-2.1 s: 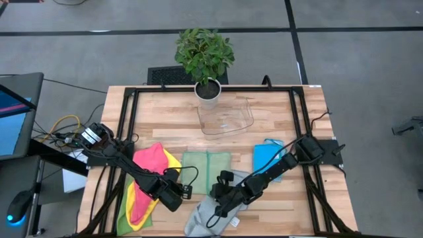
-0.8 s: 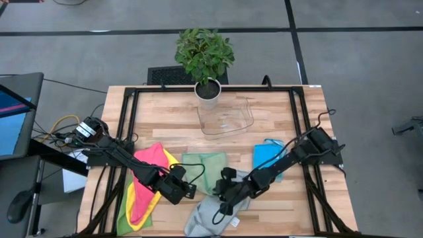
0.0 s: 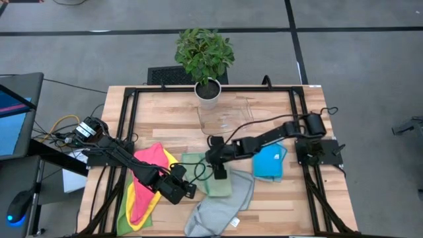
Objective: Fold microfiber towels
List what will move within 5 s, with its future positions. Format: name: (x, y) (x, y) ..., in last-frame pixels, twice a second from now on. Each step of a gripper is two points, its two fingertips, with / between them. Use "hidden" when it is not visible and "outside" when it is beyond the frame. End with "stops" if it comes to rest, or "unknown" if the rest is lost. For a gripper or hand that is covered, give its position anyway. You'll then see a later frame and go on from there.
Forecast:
robot's left gripper: (192, 188)/(192, 188) (192, 187)/(192, 187) (193, 187)/(193, 187) (192, 187)/(193, 187) (192, 187)/(193, 187) (192, 187)/(193, 187) (192, 186)/(192, 186) (192, 186)/(192, 186) (192, 186)/(192, 186) (191, 188)/(191, 188) (183, 192)/(183, 192)
robot's right gripper: (207, 167)/(207, 157) (205, 169)/(204, 160) (203, 166)/(201, 158) (203, 163)/(202, 156) (204, 164)/(203, 159) (206, 161)/(206, 160) (208, 160)/(207, 157) (210, 158)/(209, 156) (212, 157)/(212, 155) (213, 157)/(213, 155) (210, 159)/(210, 158)

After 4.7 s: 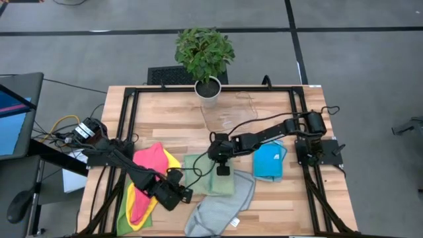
robot's right gripper: (213, 158)/(213, 156) (208, 162)/(208, 161) (208, 162)/(208, 159) (209, 159)/(209, 151) (214, 179)/(214, 173) (209, 192)/(209, 189) (211, 195)/(212, 192) (210, 188)/(210, 184) (213, 194)/(214, 191) (212, 181)/(213, 177) (219, 164)/(220, 161)

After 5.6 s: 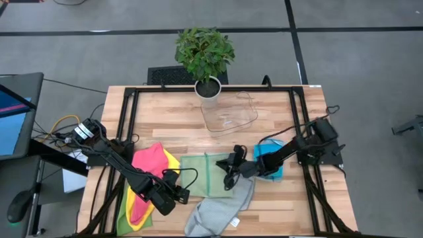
pale green towel: (206, 175) (206, 176) (206, 177) (207, 177) (209, 178) (211, 178) (213, 176) (214, 178) stops
robot's left gripper: (185, 193)/(185, 193) (189, 197)/(189, 197) (191, 199)/(191, 199) (197, 202)/(197, 202) (207, 194)/(207, 194) (211, 194)/(211, 194) (219, 188)/(219, 188) (222, 197)/(222, 197) stops
robot's right gripper: (216, 164)/(217, 162) (219, 185)/(219, 183) (213, 194)/(213, 191) (213, 194)/(213, 192) (213, 195)/(214, 193) (212, 195)/(213, 193) (212, 196)/(213, 193) (212, 197)/(213, 194) (211, 200)/(212, 197) (213, 207)/(214, 201) (226, 209)/(227, 204)

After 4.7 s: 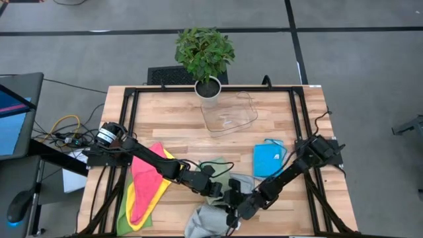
robot's left gripper: (222, 196)/(222, 196) (221, 196)/(221, 196) (222, 196)/(222, 196) (221, 198)/(221, 198) (222, 199)/(222, 199) (221, 198)/(223, 199) (221, 203)/(226, 205) (208, 194)/(211, 200) (183, 187)/(189, 187) (190, 184)/(197, 182) (195, 184)/(202, 181)
robot's right gripper: (216, 207)/(216, 201) (229, 210)/(230, 205) (225, 201)/(226, 196) (225, 198)/(226, 193) (226, 197)/(228, 192) (226, 197)/(227, 192) (226, 196)/(227, 192) (227, 196)/(228, 191) (223, 188)/(224, 183) stops

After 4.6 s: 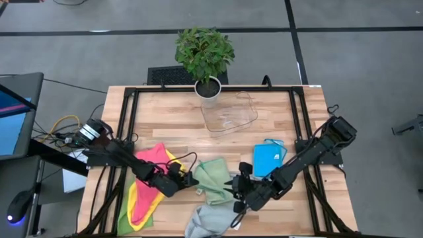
robot's left gripper: (192, 184)/(199, 182) (196, 184)/(202, 180) (203, 186)/(205, 184) (215, 180)/(215, 180) (221, 173)/(221, 173) (222, 170)/(222, 170) stops
robot's right gripper: (224, 188)/(225, 183) (224, 188)/(225, 183) (226, 189)/(227, 184) (232, 195)/(233, 189) (229, 194)/(231, 186) (228, 196)/(230, 188) (227, 197)/(230, 188) (226, 196)/(229, 188) (227, 197)/(228, 196) (231, 204)/(231, 204) (230, 201)/(231, 198)

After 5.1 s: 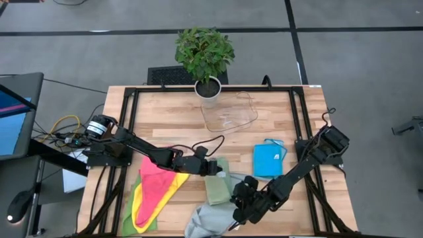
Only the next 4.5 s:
robot's left gripper: (223, 168)/(223, 168) (222, 168)/(226, 169) (214, 183)/(218, 185) (212, 185)/(215, 187) (216, 192)/(219, 194) (214, 189)/(217, 192) (221, 191)/(223, 194) (217, 201)/(220, 205) (216, 203)/(218, 207) (217, 204)/(219, 209)
robot's right gripper: (230, 201)/(231, 197) (235, 204)/(236, 200) (232, 201)/(234, 197) (229, 200)/(230, 197) (230, 202)/(231, 199) (221, 190)/(223, 187) (225, 196)/(226, 195) (225, 198)/(226, 197) (227, 192)/(227, 191) (226, 183)/(226, 183)

